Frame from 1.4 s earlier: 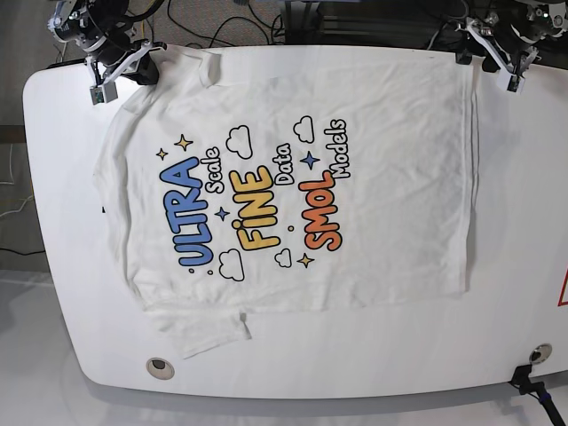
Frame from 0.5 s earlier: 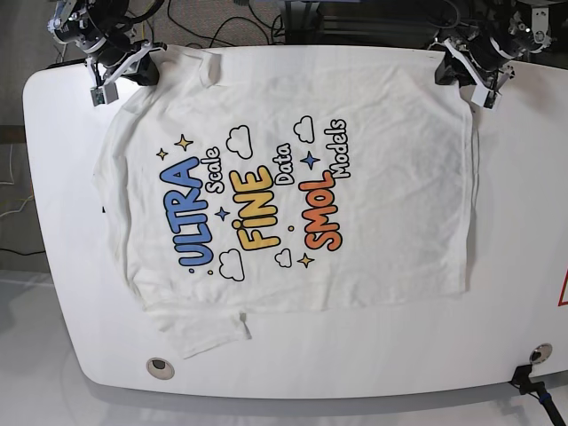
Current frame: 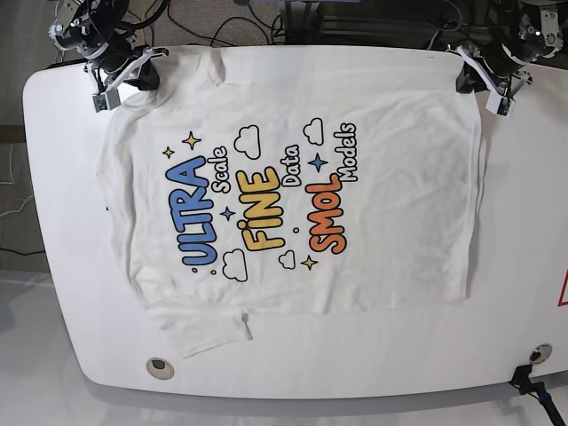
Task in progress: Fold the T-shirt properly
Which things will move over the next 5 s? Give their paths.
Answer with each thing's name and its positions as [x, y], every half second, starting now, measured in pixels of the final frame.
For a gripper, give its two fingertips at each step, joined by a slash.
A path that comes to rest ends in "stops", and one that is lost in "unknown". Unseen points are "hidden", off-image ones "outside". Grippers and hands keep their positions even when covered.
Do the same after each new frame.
white printed T-shirt: [289, 192] [290, 207] [290, 222] [290, 238] stops
robot's left gripper: [461, 96]/[460, 95] [456, 183]/[455, 183] [467, 198]/[466, 198] [466, 199]/[465, 199] [475, 215]/[456, 213] [478, 227]/[457, 221] [474, 193]/[453, 185] [480, 182]/[459, 175] [502, 174]/[481, 170] [485, 188]/[458, 182] [481, 178]/[455, 174]
robot's right gripper: [154, 87]/[153, 87] [143, 142]/[142, 142] [134, 195]/[133, 195] [130, 204]/[129, 204] [138, 201]/[125, 199] [120, 202]/[94, 206] [120, 172]/[93, 175] [121, 169]/[107, 169] [116, 169]/[113, 169] stops

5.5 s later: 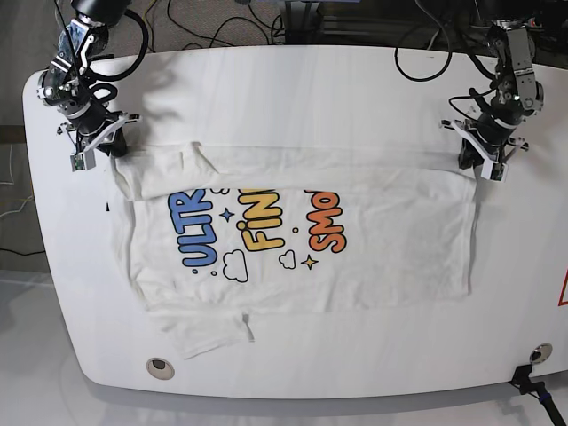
white printed T-shirt: [291, 233] [296, 209] [301, 185] [306, 162] stops
robot's left gripper: [465, 166]/[464, 166] [466, 99]/[464, 98] [481, 76]/[479, 76] [492, 92]/[491, 91] [497, 101]/[482, 94] [518, 124]/[502, 118] [541, 189]/[525, 187] [526, 225]/[511, 225] [506, 221]/[493, 222] [507, 236]/[494, 238] [509, 247]/[496, 248]
robot's right gripper: [122, 158]/[119, 158] [129, 108]/[126, 108] [129, 86]/[126, 87] [131, 86]/[126, 86] [139, 83]/[116, 88] [132, 89]/[107, 96] [121, 148]/[94, 154] [143, 212]/[119, 214] [153, 244]/[131, 244] [165, 244]/[145, 243] [178, 239]/[165, 240]

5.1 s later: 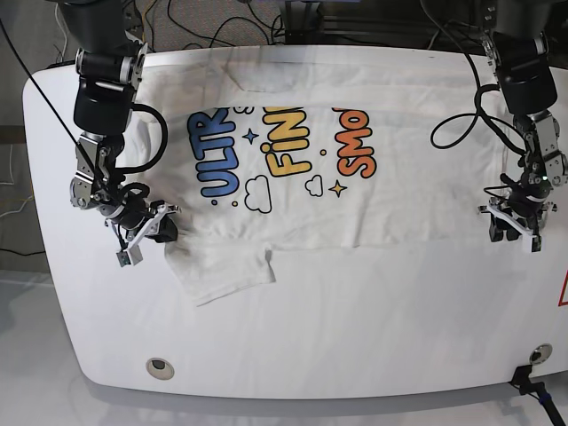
white printed T-shirt: [308, 159] [308, 159] [308, 159] [308, 159] [308, 159] [307, 159] [311, 152] [314, 128] [316, 113] [316, 108] [316, 108]
robot's left gripper: [511, 245]/[497, 246] [523, 228]/[502, 232] [512, 231]/[490, 235] [496, 234]/[474, 238] [484, 232]/[481, 233] [486, 240]/[485, 240] [497, 227]/[496, 227] [508, 192]/[507, 192] [513, 155]/[512, 155] [527, 161]/[510, 159] [521, 201]/[502, 200]
robot's right gripper: [176, 239]/[167, 239] [172, 238]/[171, 238] [172, 237]/[171, 237] [172, 237]/[171, 237] [172, 237]/[171, 237] [170, 236]/[169, 236] [151, 224]/[149, 225] [142, 181]/[140, 182] [154, 131]/[152, 132] [170, 126]/[138, 143] [163, 175]/[146, 184]

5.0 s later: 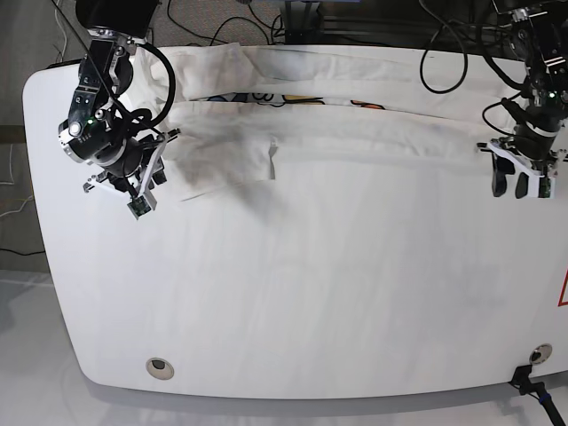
white printed T-shirt: [316, 108] [316, 108] [316, 108] [318, 107] [320, 105] [322, 103] [321, 101] [320, 98] [319, 98] [324, 99] [329, 137]
robot's left gripper: [521, 201]/[502, 200] [470, 164]/[451, 159] [470, 162]/[451, 158] [470, 162]/[451, 158] [466, 156]/[449, 153] [468, 162]/[451, 159] [470, 164]/[452, 161] [470, 164]/[453, 161] [469, 159]/[451, 156] [456, 135]/[456, 135] [461, 165]/[461, 165]
robot's right gripper: [163, 175]/[146, 184] [189, 177]/[161, 188] [205, 182]/[179, 190] [201, 176]/[194, 178] [190, 171]/[189, 171] [220, 110]/[219, 111] [201, 86]/[200, 87] [235, 66]/[213, 83] [230, 92]/[220, 100] [229, 89]/[229, 89] [226, 140]/[226, 140]

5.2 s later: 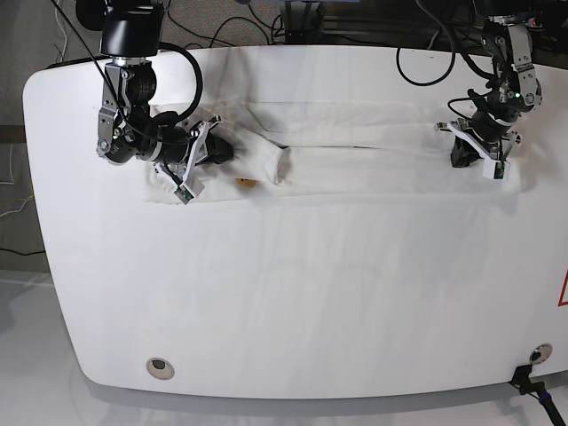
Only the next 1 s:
white printed T-shirt: [331, 152] [313, 147] [312, 147]
robot's left gripper: [461, 167]/[461, 167] [476, 190]/[469, 188] [483, 170]/[467, 166]
robot's right gripper: [224, 154]/[224, 154] [203, 156]/[203, 156] [210, 147]/[210, 147]

